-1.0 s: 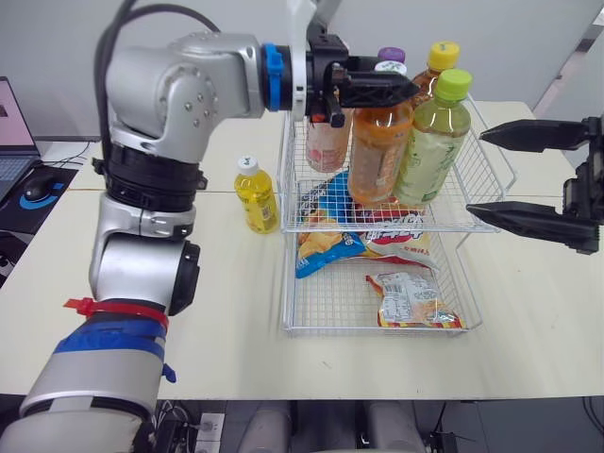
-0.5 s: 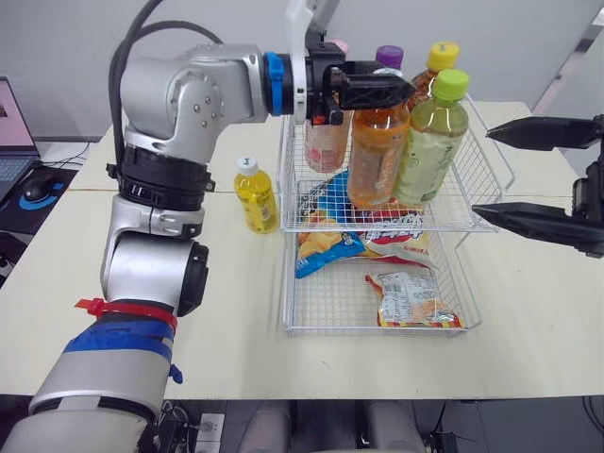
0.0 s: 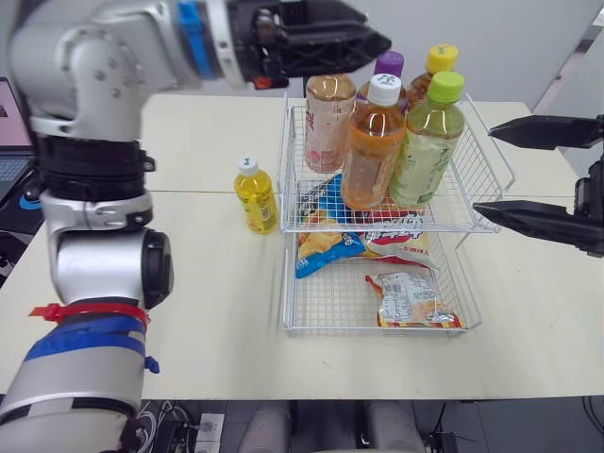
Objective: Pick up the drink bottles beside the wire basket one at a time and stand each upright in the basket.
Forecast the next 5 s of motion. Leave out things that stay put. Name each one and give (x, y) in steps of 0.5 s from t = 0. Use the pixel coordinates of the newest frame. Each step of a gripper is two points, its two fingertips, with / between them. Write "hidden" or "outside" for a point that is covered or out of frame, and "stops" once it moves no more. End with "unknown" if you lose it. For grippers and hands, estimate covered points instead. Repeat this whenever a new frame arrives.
yellow drink bottle with white cap: (256, 197) (256, 197) (259, 197) (263, 196) (264, 195) (263, 195) (261, 192) (221, 134) (181, 77) (247, 67) (294, 116)
left gripper: (392, 43)/(368, 17) (282, 60)/(251, 31) (235, 104)/(198, 79) (230, 166)/(188, 149) (250, 175)/(208, 164) (270, 162)/(239, 155) (268, 155)/(250, 150) (220, 84)/(201, 82) (172, 14)/(153, 14) (256, 10)/(239, 7) (316, 58)/(302, 41)
right gripper: (488, 133)/(472, 206) (489, 109)/(472, 183) (458, 114)/(446, 188) (406, 139)/(404, 211) (388, 148)/(388, 219) (393, 148)/(390, 220) (396, 151)/(392, 221) (432, 138)/(424, 208) (468, 124)/(455, 194) (483, 128)/(469, 197) (484, 130)/(470, 199)

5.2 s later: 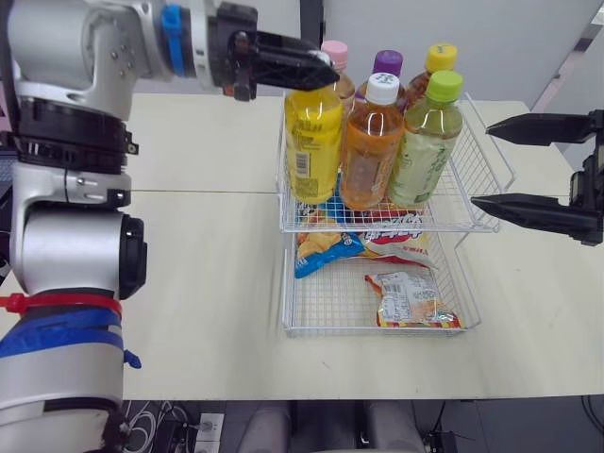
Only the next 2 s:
left gripper: (340, 77)/(327, 55) (344, 99)/(335, 70) (292, 40)/(274, 7) (177, 62)/(135, 33) (151, 165)/(92, 165)
right gripper: (485, 131)/(470, 199) (498, 120)/(478, 187) (511, 112)/(488, 178) (545, 90)/(510, 158) (578, 120)/(535, 173)

